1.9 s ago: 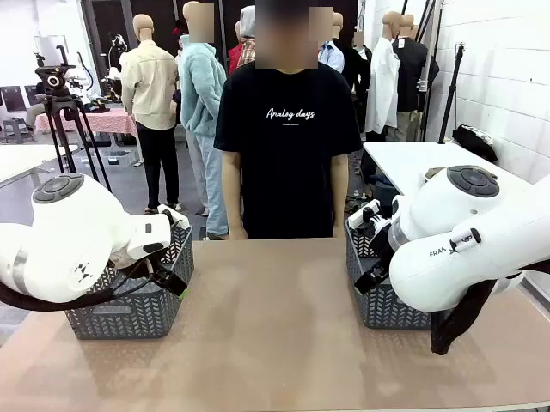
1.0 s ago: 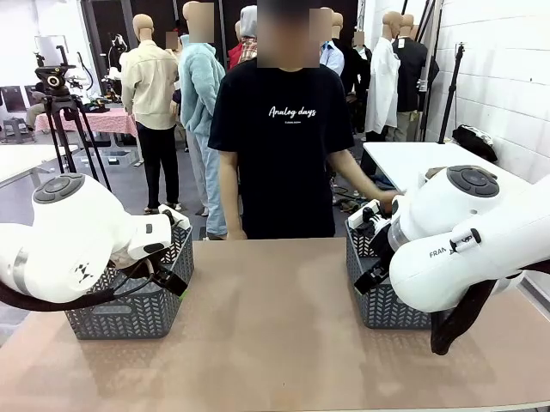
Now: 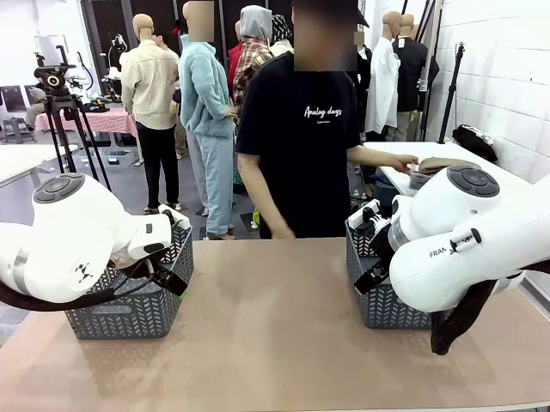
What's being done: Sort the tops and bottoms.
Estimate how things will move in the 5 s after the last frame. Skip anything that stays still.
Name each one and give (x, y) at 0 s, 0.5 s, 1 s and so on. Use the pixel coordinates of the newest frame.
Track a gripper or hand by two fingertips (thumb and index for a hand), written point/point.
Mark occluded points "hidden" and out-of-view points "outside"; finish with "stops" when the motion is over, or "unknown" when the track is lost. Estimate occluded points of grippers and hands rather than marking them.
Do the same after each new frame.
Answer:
translucent plastic tray: (442, 178) (377, 170) (302, 181) (259, 182) (257, 207) (271, 266) (256, 251) (269, 155) (373, 153) (433, 168) (447, 181)
teal shirt: hidden (361, 178) (300, 189) (257, 188) (256, 213) (269, 262) stops
heather gray shirt: hidden (363, 171) (301, 182) (261, 182) (258, 217) (268, 276) (267, 272) stops
light blue denim bottoms: hidden (364, 164) (302, 175) (264, 176) hidden hidden (272, 270) stops
khaki drawstring bottoms: (448, 167) (384, 155) (305, 166) (268, 170) (263, 221) (273, 290) stops
hand on the left: (293, 238)/(290, 248) (330, 166)/(338, 192) (263, 165)/(261, 189) (225, 160)/(224, 182) (244, 170)/(244, 169) (268, 212)/(278, 209) (247, 191)/(245, 188) (241, 114)/(241, 108) (318, 129)/(328, 138) (349, 150)/(359, 162) (300, 203)/(310, 212)
hand on the right: (418, 161)/(412, 173) (401, 151)/(398, 168) (347, 162)/(350, 186) (307, 143)/(299, 175) (298, 185)/(285, 209) (300, 238)/(291, 256) (285, 230)/(275, 245) (305, 217)/(302, 226) (371, 168)/(374, 181) (416, 160)/(418, 176) (426, 169)/(420, 187)
robot's left gripper: (181, 293)/(155, 277) (181, 293)/(155, 277) (181, 293)/(155, 277) (181, 293)/(155, 277) (181, 293)/(155, 277) (177, 274)/(150, 258) (144, 240)/(114, 229) stops
robot's right gripper: (386, 273)/(359, 292) (386, 273)/(359, 292) (386, 273)/(359, 292) (386, 273)/(359, 292) (386, 273)/(359, 292) (399, 244)/(371, 263) (435, 226)/(403, 235) stops

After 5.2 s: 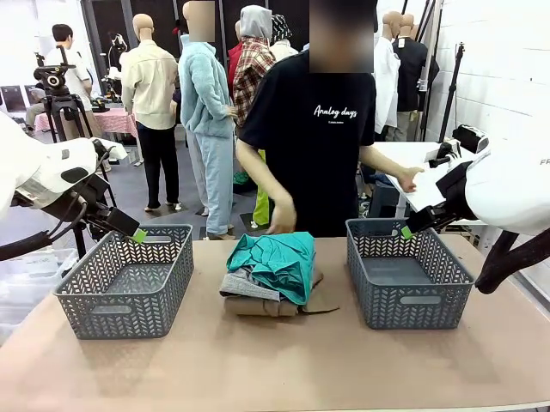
hand on the left: (268, 232)/(280, 240) (260, 235)/(253, 247) (260, 235)/(253, 247) (256, 236)/(250, 248) (256, 237)/(249, 249) (264, 235)/(257, 248) (262, 235)/(255, 248) (253, 237)/(247, 249) (244, 239)/(238, 251) (238, 239)/(232, 251) outside
hand on the right: (424, 170)/(415, 188) (366, 228)/(374, 235) (363, 230)/(372, 237) (350, 235)/(353, 246) (354, 235)/(358, 246) (359, 234)/(363, 246) (357, 234)/(361, 246) (349, 236)/(352, 248) (340, 238)/(343, 250) outside outside
robot's left gripper: (140, 238)/(111, 227) (140, 238)/(111, 227) (140, 238)/(111, 227) (140, 238)/(111, 227) (140, 238)/(111, 227) (140, 238)/(111, 227) (140, 238)/(111, 227) (176, 231)/(149, 220) (231, 231)/(207, 222) (233, 229)/(209, 220) (269, 225)/(248, 211)

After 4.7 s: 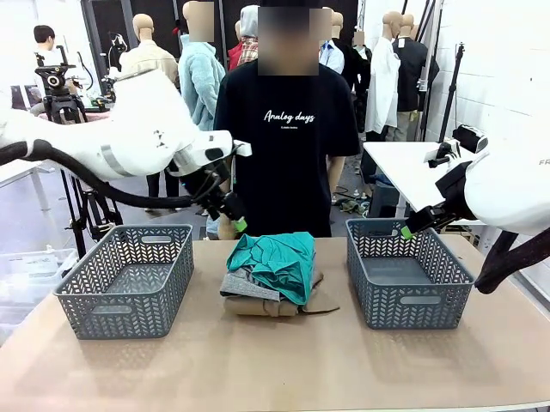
teal shirt: (272, 264) (272, 264) (272, 264) (272, 264) (272, 266) (272, 267) (266, 255) (261, 243) (254, 222) (252, 194) (248, 179)
robot's left gripper: (242, 227)/(218, 216) (274, 234)/(253, 221) (280, 241)/(256, 230) (278, 251)/(253, 240) (278, 259)/(253, 248) (268, 262)/(254, 256) (260, 258)/(257, 257) (264, 220)/(262, 220) (249, 178)/(247, 177) (247, 170)/(245, 169) (232, 131)/(230, 130)

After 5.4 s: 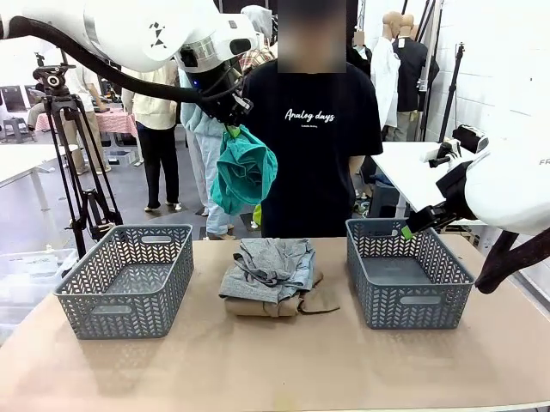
teal shirt: (244, 170) (243, 170) (242, 170) (242, 170) (242, 170) (242, 170) (242, 170) (222, 173) (173, 191) (133, 238) (122, 259)
hand on the left: outside outside outside (156, 214)/(145, 210) (122, 169)/(120, 180) (131, 186)/(138, 204) (134, 194)/(141, 214) (131, 191)/(137, 211) (124, 186)/(129, 204) (128, 184)/(134, 201) (192, 210)/(201, 219)
robot's left gripper: (234, 132)/(232, 132) (234, 132)/(232, 131) (234, 132)/(232, 131) (234, 132)/(232, 131) (234, 132)/(232, 131) (234, 132)/(232, 131) (234, 132)/(232, 131) (219, 125)/(217, 124) (167, 149)/(164, 148) (122, 201)/(120, 200) (109, 229)/(106, 229)

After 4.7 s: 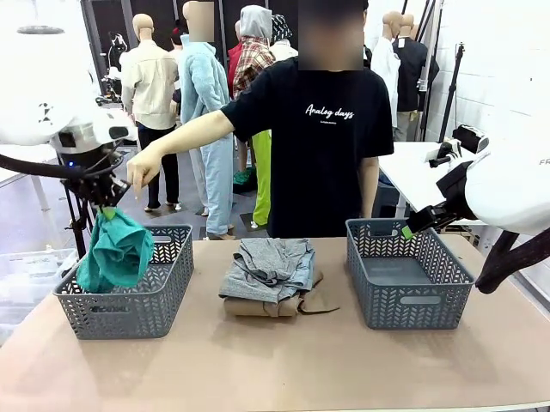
teal shirt: (115, 252) (127, 264) (130, 287) stops
hand on the left: (130, 183)/(137, 199) (234, 228)/(243, 232) (266, 240)/(260, 251) stops
robot's left gripper: (109, 216)/(106, 216) (116, 225)/(114, 225) (122, 216)/(110, 214) (131, 213)/(102, 209) (132, 214)/(99, 209) (132, 214)/(99, 209) (132, 214)/(99, 209) (132, 214)/(99, 209) (130, 202)/(98, 193) (125, 198)/(97, 182) (131, 202)/(106, 184)
robot's right gripper: (439, 226)/(407, 234) (439, 226)/(407, 234) (439, 226)/(407, 234) (439, 226)/(407, 234) (439, 226)/(407, 234) (439, 226)/(407, 234) (439, 226)/(407, 234) (439, 226)/(407, 234) (438, 225)/(406, 233) (388, 186)/(363, 197) (319, 206)/(303, 213)

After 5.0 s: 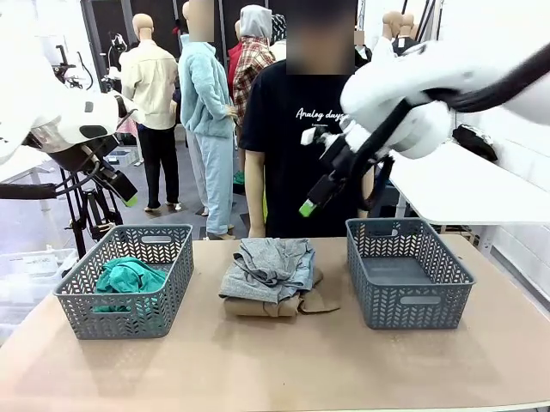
heather gray shirt: (267, 270) (267, 270) (267, 270) (267, 271) (266, 271) (266, 271) (266, 270) (266, 262) (274, 203) (279, 170) (281, 176)
hand on the left: (264, 241)/(258, 251) (264, 241)/(258, 251) (263, 241)/(257, 252) (261, 242)/(255, 252) (260, 242)/(254, 252) (262, 242)/(256, 252) (264, 241)/(258, 251) (264, 241)/(258, 251) (262, 242)/(256, 252) (258, 242)/(252, 252) (253, 242)/(247, 252)
robot's right gripper: (319, 206)/(303, 213) (291, 233)/(279, 239) (290, 233)/(278, 240) (274, 250)/(261, 261) (272, 253)/(257, 266) (271, 259)/(261, 266) (270, 261)/(268, 262) (270, 232)/(269, 233) (279, 151)/(277, 152) (291, 122)/(288, 124) (294, 127)/(291, 129)

